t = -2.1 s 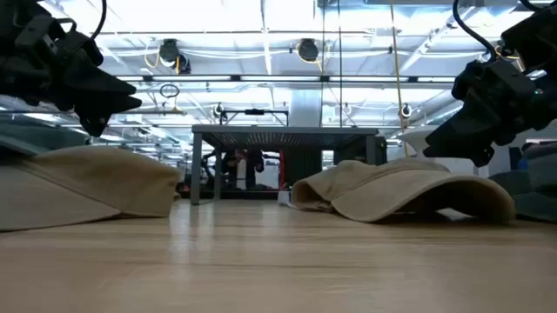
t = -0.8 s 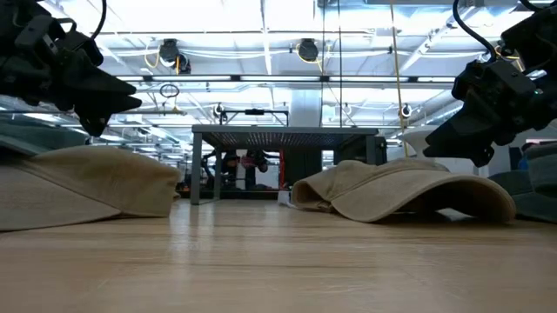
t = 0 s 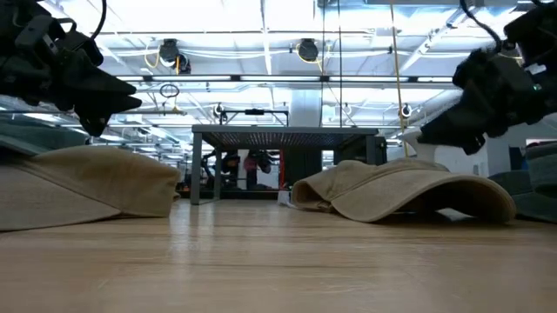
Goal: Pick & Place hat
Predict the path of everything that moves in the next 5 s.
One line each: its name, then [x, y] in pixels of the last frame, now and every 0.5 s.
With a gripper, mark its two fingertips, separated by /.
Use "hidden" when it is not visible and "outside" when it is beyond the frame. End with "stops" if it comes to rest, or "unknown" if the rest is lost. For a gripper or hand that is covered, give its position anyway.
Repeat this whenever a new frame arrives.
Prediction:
robot's right gripper: [423, 155]/[421, 163] [441, 157]/[437, 161] [487, 118]/[480, 126] [555, 72]/[529, 89] outside/[551, 82] outside outside outside outside outside outside

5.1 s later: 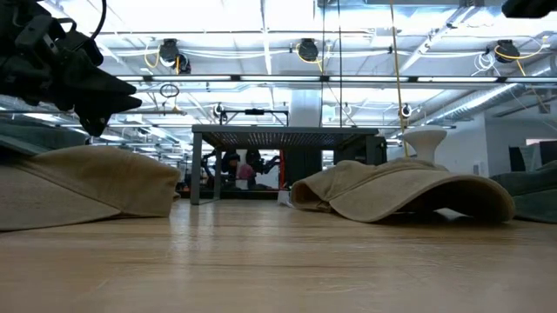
dark green baseball cap: hidden [509, 30] [450, 46] [352, 71] [349, 76] [351, 87] [339, 95] [326, 103] [316, 110] [313, 115] [310, 120]
robot's right gripper: outside outside outside [366, 24]/[363, 26] [360, 40]/[356, 40] [345, 59]/[342, 57] [316, 82]/[312, 81] [304, 102]/[301, 101] [289, 96]/[286, 94] [286, 109]/[282, 106] [284, 105]/[277, 97]

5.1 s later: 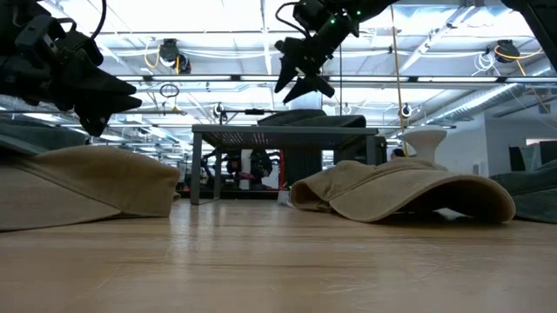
dark green baseball cap: [309, 121] [309, 121] [309, 121] [308, 121] [307, 121] [307, 121] [346, 135] [395, 152] [413, 175] stops
robot's right gripper: [285, 104]/[279, 95] [322, 97]/[330, 95] [361, 110]/[378, 110] [349, 115]/[366, 123] [347, 119]/[364, 128] [351, 120]/[363, 126] [364, 119]/[371, 122] [361, 115]/[373, 120] [397, 124]/[412, 125] [436, 137]/[457, 137] [451, 159]/[471, 156]

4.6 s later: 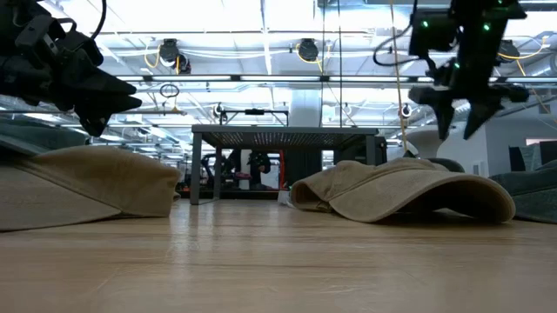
dark green baseball cap: [413, 178] [413, 178] [413, 178] [401, 168] [396, 145] [374, 110] [330, 89] [305, 100] [298, 109] [301, 116] [303, 119]
robot's right gripper: [444, 144]/[465, 143] [449, 164]/[469, 162] [452, 175]/[460, 175] [445, 165]/[445, 165] [430, 123]/[430, 123] [401, 75]/[401, 75] [361, 55]/[361, 55] [329, 66]/[329, 66] [337, 102]/[335, 95] [370, 138]/[362, 122] [395, 117]/[394, 101]

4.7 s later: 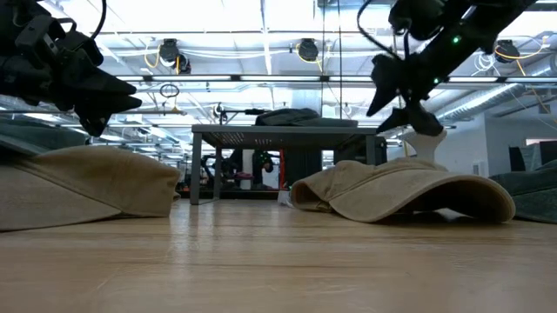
dark green baseball cap: [533, 193] [533, 193] [533, 193] [533, 193] [533, 193] [533, 193] [533, 193] [525, 188] [510, 164] [481, 124] [425, 87]
robot's right gripper: [376, 134]/[370, 118] [407, 114]/[408, 100] [460, 120]/[459, 117] [513, 130]/[504, 129] [512, 182]/[512, 177] [510, 201]/[520, 198] [515, 221]/[528, 220] [510, 216]/[512, 216] [473, 125]/[472, 125] [479, 67]/[478, 67] [424, 32]/[422, 33]

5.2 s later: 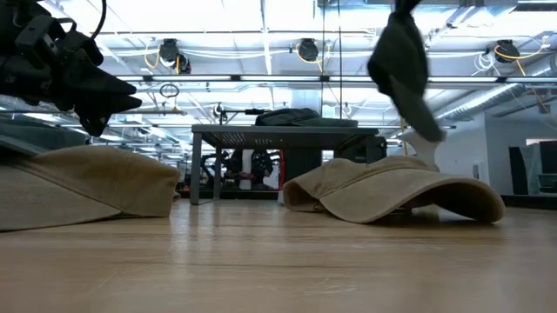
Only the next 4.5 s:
dark green baseball cap: [403, 72] [369, 80] [336, 87] [308, 94] [303, 101] [298, 107] stops
robot's left gripper: [142, 104]/[137, 93] [142, 104]/[137, 93] [142, 104]/[137, 93] [142, 104]/[137, 93] [142, 104]/[137, 93] [142, 104]/[137, 93] [142, 104]/[137, 93] [142, 104]/[137, 93] [142, 104]/[137, 93] [146, 84]/[140, 70]
robot's right gripper: [396, 27]/[394, 27] [338, 17]/[337, 16] [312, 50]/[311, 49] [289, 59]/[287, 58] [278, 100]/[275, 97] [277, 84]/[272, 73] [296, 61]/[305, 55] [329, 38]/[340, 40] outside/[342, 4] outside/[298, 6]

